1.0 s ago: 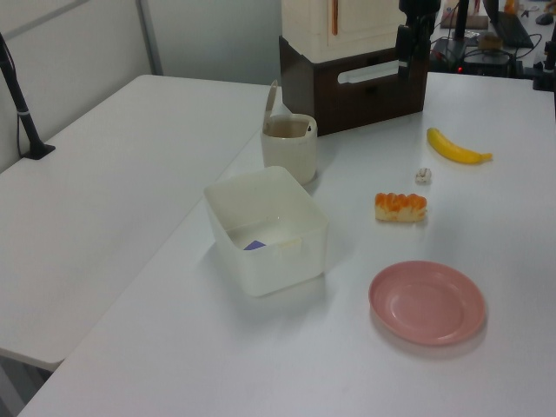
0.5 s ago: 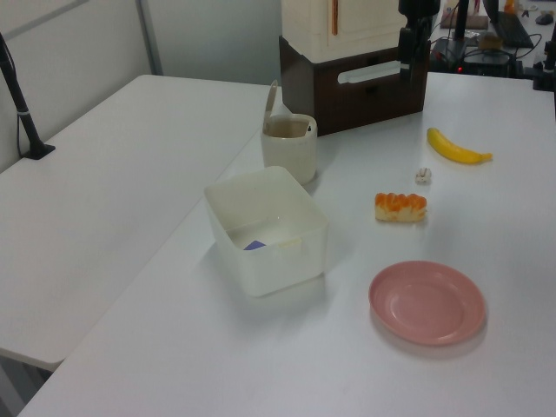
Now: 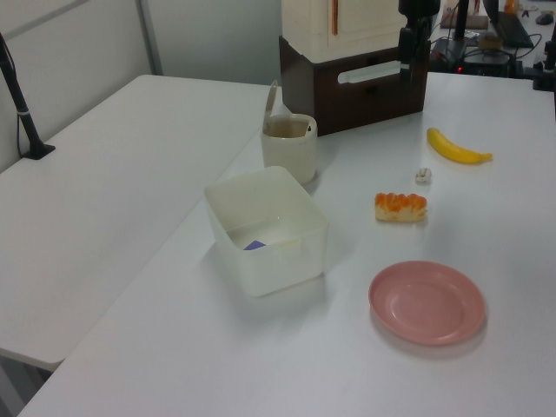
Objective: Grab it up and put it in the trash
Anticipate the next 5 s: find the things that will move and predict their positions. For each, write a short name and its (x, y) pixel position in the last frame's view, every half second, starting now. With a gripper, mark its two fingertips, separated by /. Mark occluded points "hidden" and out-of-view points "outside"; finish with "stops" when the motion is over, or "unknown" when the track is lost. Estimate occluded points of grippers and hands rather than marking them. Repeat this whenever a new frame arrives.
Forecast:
crumpled white paper ball: (423, 175) (423, 175) (423, 175) (423, 175) (423, 175) (423, 175) (423, 175) (423, 175) (424, 174) (389, 141) (340, 95)
gripper: (417, 62)/(405, 79) (417, 62)/(405, 79) (418, 64)/(406, 81) (423, 79)/(411, 96) (440, 116)/(428, 134) (433, 146)/(422, 168) (432, 153)/(422, 177) (434, 158)/(424, 180) (431, 169)/(428, 176) (397, 144)/(396, 148) (346, 96)/(344, 97)

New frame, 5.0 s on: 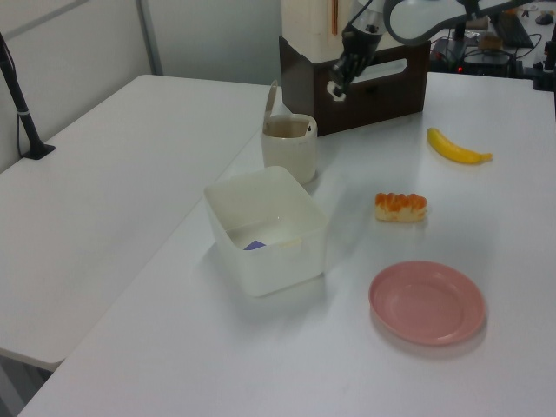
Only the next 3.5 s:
crumpled white paper ball: (336, 91) (305, 101) (295, 122) hidden hidden hidden hidden hidden
gripper: (341, 93)/(338, 95) (306, 102)/(303, 103) (301, 112)/(291, 114) (312, 97)/(280, 104) (350, 81)/(328, 99) (422, 29)/(404, 44) (425, 47)/(408, 63) (418, 54)/(402, 70)

